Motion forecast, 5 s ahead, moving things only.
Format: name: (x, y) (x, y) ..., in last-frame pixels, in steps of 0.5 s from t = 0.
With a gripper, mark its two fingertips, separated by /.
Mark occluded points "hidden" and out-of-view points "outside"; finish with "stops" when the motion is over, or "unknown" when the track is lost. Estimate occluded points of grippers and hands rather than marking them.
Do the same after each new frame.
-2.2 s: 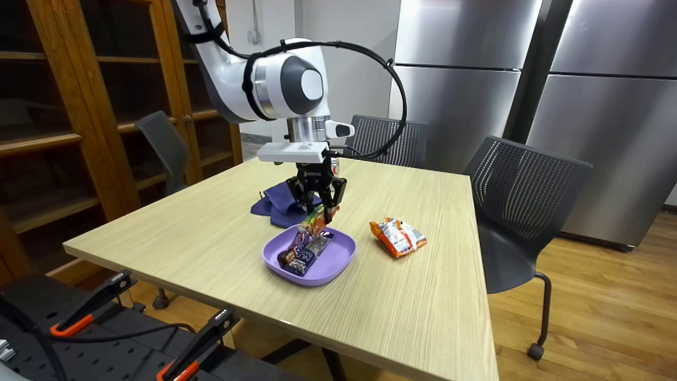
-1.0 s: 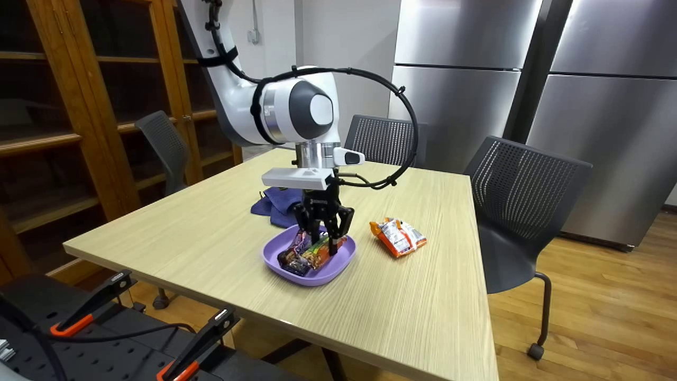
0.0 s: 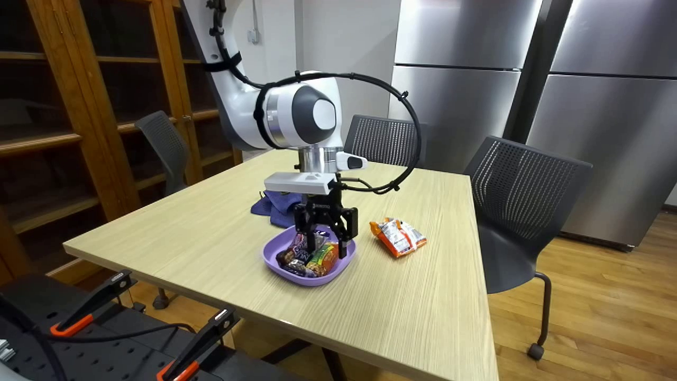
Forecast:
gripper: (342, 256)/(312, 252) (348, 250)/(313, 245) (346, 235)/(312, 230) (335, 221)/(303, 215) (328, 211)/(296, 204) (329, 212)/(298, 205) (323, 211)/(293, 202) (314, 210)/(287, 197) (303, 211)/(278, 194) (300, 212)/(277, 193) (296, 211)/(274, 193)

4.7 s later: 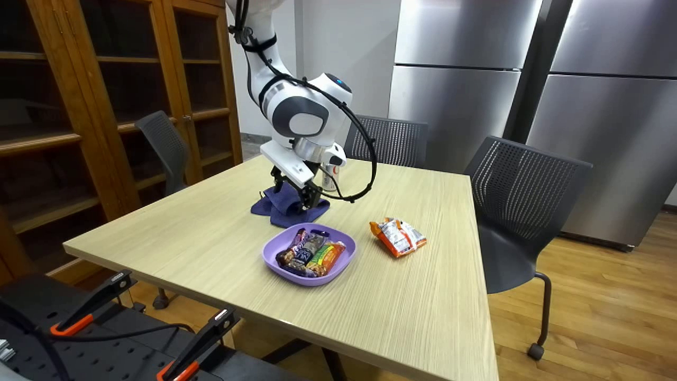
gripper: (299, 213)/(276, 194) (295, 210)/(273, 191) (292, 209)/(269, 190) (290, 210)/(267, 191) (290, 210)/(267, 191) (287, 210)/(265, 190) (284, 210)/(262, 190) (277, 208)/(262, 193) (271, 202)/(270, 201) (274, 198)/(273, 198) (275, 187)/(274, 186)

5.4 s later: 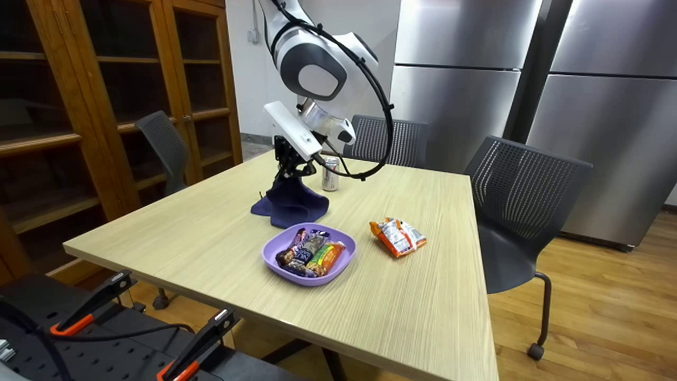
dark blue towel: (290, 202) (291, 198) (290, 192) (287, 187) (284, 181) (281, 176) (281, 177) (280, 178) (280, 182) (284, 192) (289, 199)
gripper: (279, 181)/(279, 180) (282, 169)/(281, 168) (278, 152)/(277, 152) (276, 134)/(275, 133) (268, 117)/(268, 116) (269, 105)/(268, 105) (266, 107)/(265, 106) (267, 112)/(266, 111) (265, 119)/(264, 118) (271, 143)/(270, 142) (285, 156)/(285, 155)

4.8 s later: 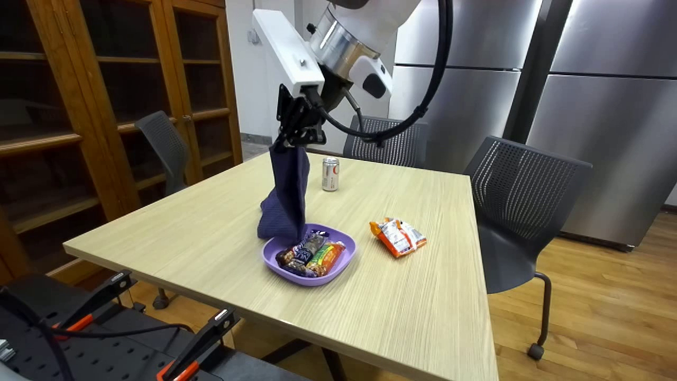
dark blue towel: (286, 198) (294, 202) (303, 205) (305, 208) (307, 213) (307, 221) (304, 230) (307, 233) (313, 235) (317, 237) (329, 257)
gripper: (279, 152)/(279, 151) (294, 160)/(294, 159) (306, 163)/(305, 162) (311, 164)/(311, 163) (317, 175)/(316, 174) (323, 197)/(323, 195) (327, 216)/(327, 215) (341, 224)/(341, 223) (358, 225)/(358, 224) (365, 232)/(365, 231) (365, 241)/(365, 230)

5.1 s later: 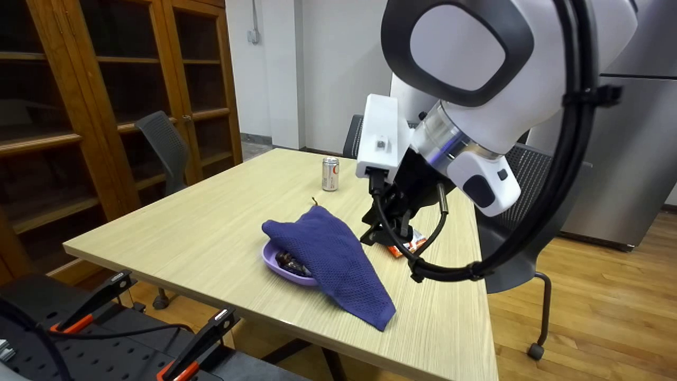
gripper: (366, 244)/(366, 225) (366, 245)/(363, 205) (351, 242)/(347, 203) (324, 252)/(325, 212) (305, 253)/(306, 213) (295, 263)/(296, 220) (298, 269)/(298, 228) (294, 269)/(293, 229) (301, 269)/(298, 229) (300, 268)/(295, 230) (300, 267)/(297, 238)

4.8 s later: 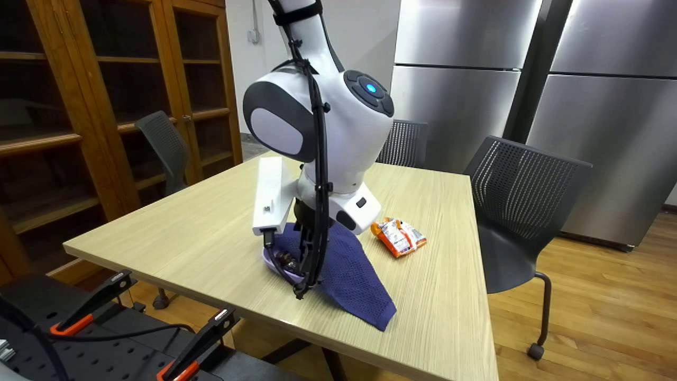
dark blue towel: (333, 264) (333, 264) (332, 263) (330, 262) (328, 262) (328, 264) (324, 265) (322, 265) (319, 266) stops
gripper: (300, 269)/(296, 232) (300, 261)/(298, 246) (300, 254)/(300, 253) (300, 249)/(300, 248) (295, 245)/(295, 244) (302, 243)/(302, 242) (298, 238)/(298, 237) (289, 229)/(289, 228) (291, 227)/(291, 227) (299, 234)/(299, 233) (299, 238)/(299, 237)

